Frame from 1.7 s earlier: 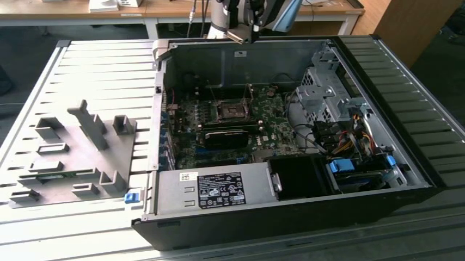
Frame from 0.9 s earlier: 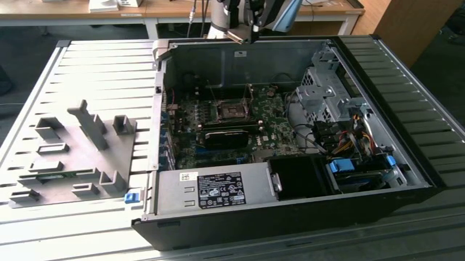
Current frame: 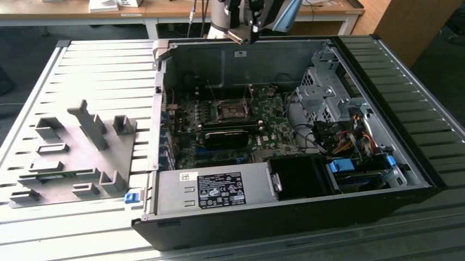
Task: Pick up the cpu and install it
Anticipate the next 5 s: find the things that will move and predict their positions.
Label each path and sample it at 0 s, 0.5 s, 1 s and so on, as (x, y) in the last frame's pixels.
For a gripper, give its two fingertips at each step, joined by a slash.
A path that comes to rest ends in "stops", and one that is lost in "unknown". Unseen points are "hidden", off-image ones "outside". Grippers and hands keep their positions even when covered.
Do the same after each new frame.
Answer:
gripper: (252, 49)/(235, 38) (252, 50)/(235, 38) (252, 50)/(236, 38) (252, 50)/(236, 38) (252, 50)/(237, 38) (251, 51)/(238, 38) (251, 53)/(239, 39) (250, 54)/(240, 40) (249, 56)/(241, 41) stops

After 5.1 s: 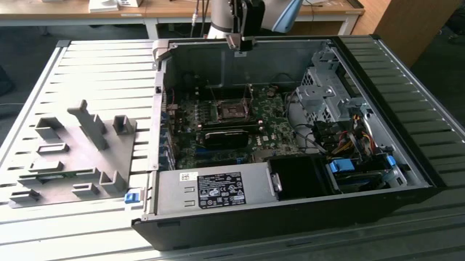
square cpu chip: (240, 42) (239, 45) (237, 48) (235, 50) (234, 54) (234, 57) (234, 60) (234, 64) (233, 66) (233, 69) (233, 71)
gripper: (246, 58)/(240, 43) (240, 60)/(235, 45) (239, 63)/(233, 48) (238, 66)/(233, 52) (237, 70)/(233, 55) (237, 74)/(233, 59) (237, 76)/(233, 62) (237, 79)/(233, 65) (236, 82)/(232, 68) (236, 85)/(232, 71) (235, 86)/(232, 73)

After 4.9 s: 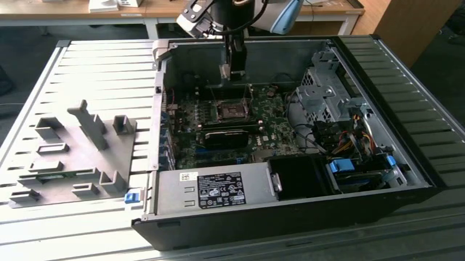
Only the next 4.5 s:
square cpu chip: (233, 71) (233, 72) (233, 73) (233, 75) (232, 77) (232, 80) (232, 82) (232, 84) stops
gripper: (235, 86)/(232, 72) (235, 87)/(232, 73) (235, 88)/(231, 75) (235, 90)/(231, 76) (235, 93)/(231, 79) (234, 94)/(231, 80) (234, 96)/(231, 83) (234, 99)/(231, 86) stops

